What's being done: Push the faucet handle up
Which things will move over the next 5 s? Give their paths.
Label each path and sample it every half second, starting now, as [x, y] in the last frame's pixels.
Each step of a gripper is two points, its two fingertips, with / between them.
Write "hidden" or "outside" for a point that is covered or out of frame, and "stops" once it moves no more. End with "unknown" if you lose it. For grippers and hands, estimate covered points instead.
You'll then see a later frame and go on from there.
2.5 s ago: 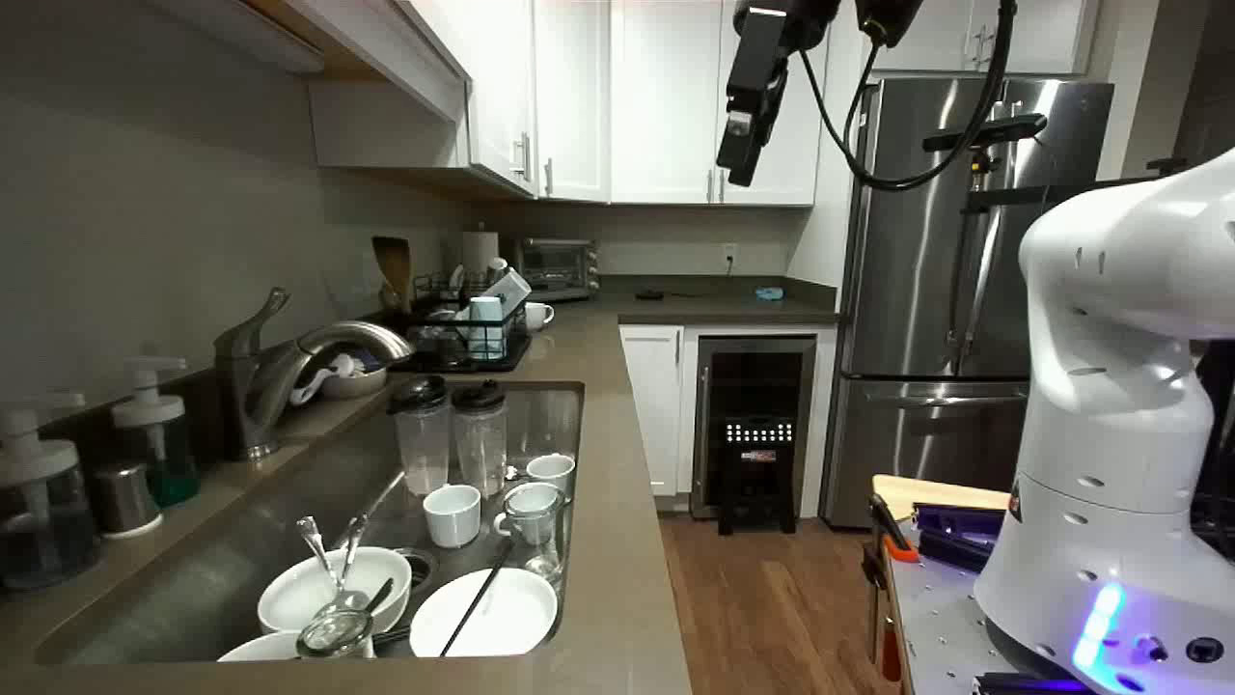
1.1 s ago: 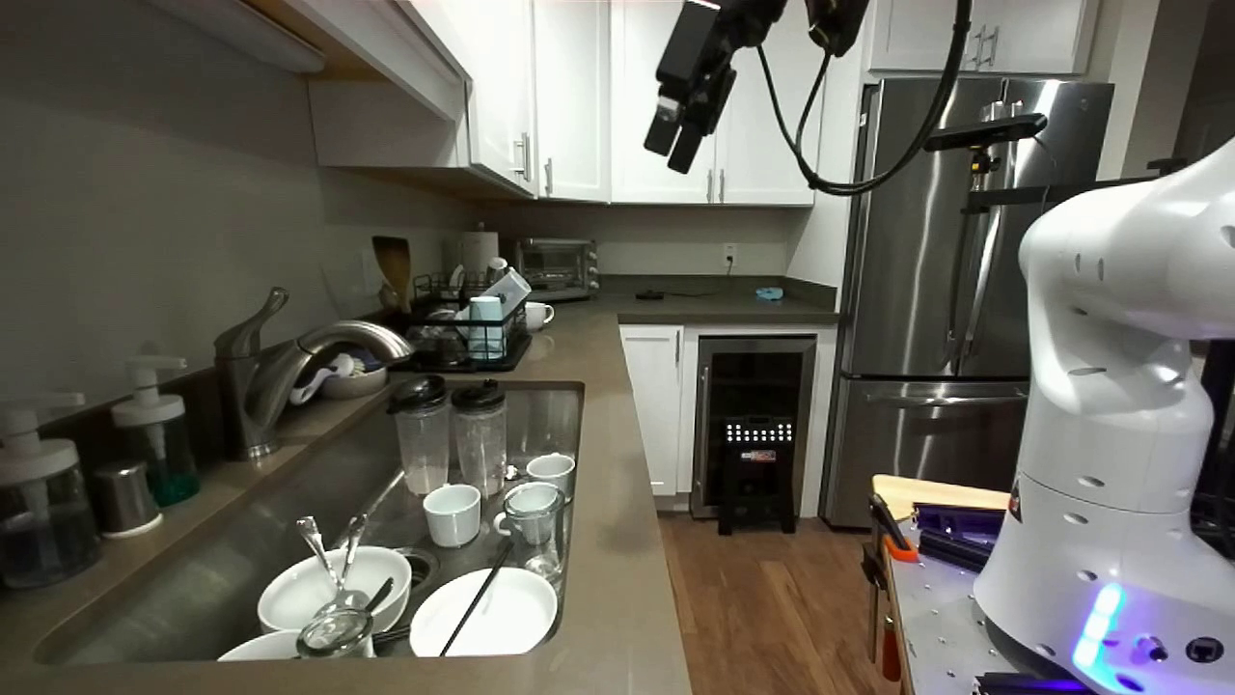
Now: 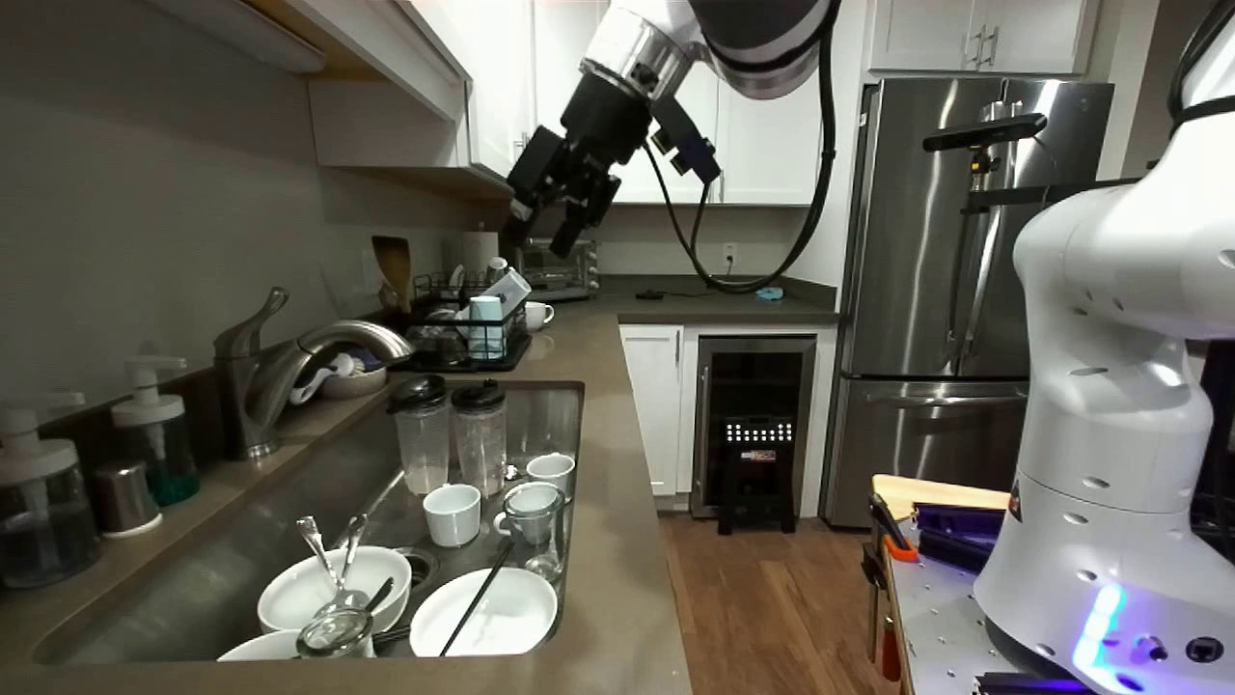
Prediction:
gripper: [555, 255]/[511, 244] [536, 247]/[489, 233] [463, 245]/[406, 227] [399, 237]/[333, 219] [383, 241]/[319, 230] [360, 272]/[296, 265] [344, 288]/[303, 285] [298, 283]/[289, 283] [288, 290]/[287, 290] [287, 302]/[286, 302] [287, 309]/[286, 309]

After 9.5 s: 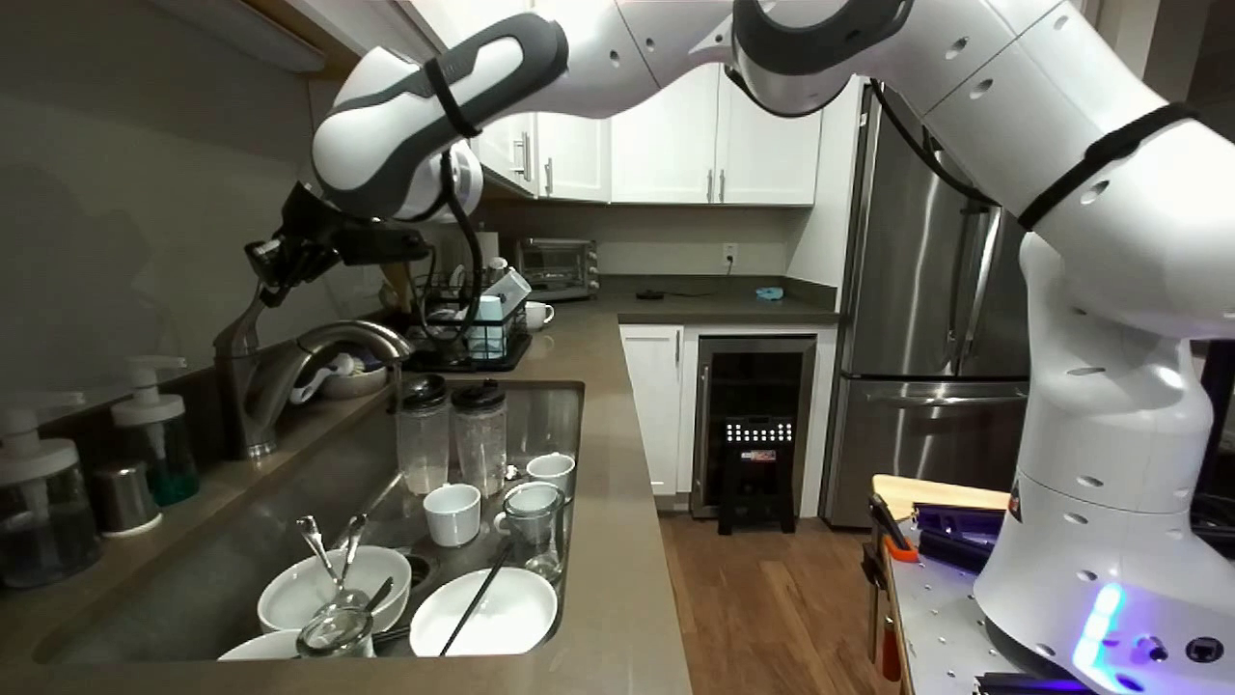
gripper: [270, 302]/[269, 303] [274, 306]/[273, 306] [265, 301]/[264, 301] [258, 292]/[258, 292] [259, 290]/[258, 290] [275, 265]/[275, 265] [281, 266]/[280, 266] [320, 268]/[320, 268] [404, 253]/[404, 253] [488, 256]/[487, 257] [541, 250]/[541, 251]

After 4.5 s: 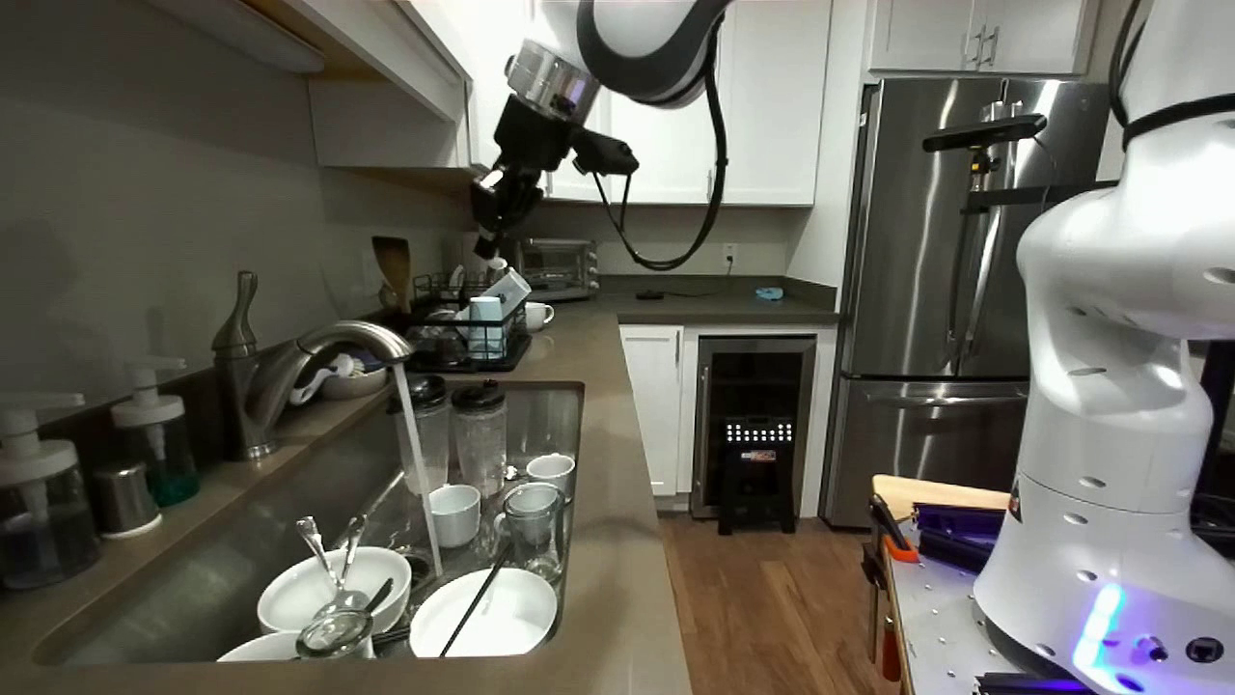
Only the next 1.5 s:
gripper: [483, 256]/[482, 256] [538, 251]/[538, 251] [582, 241]/[571, 244] [609, 223]/[583, 225]

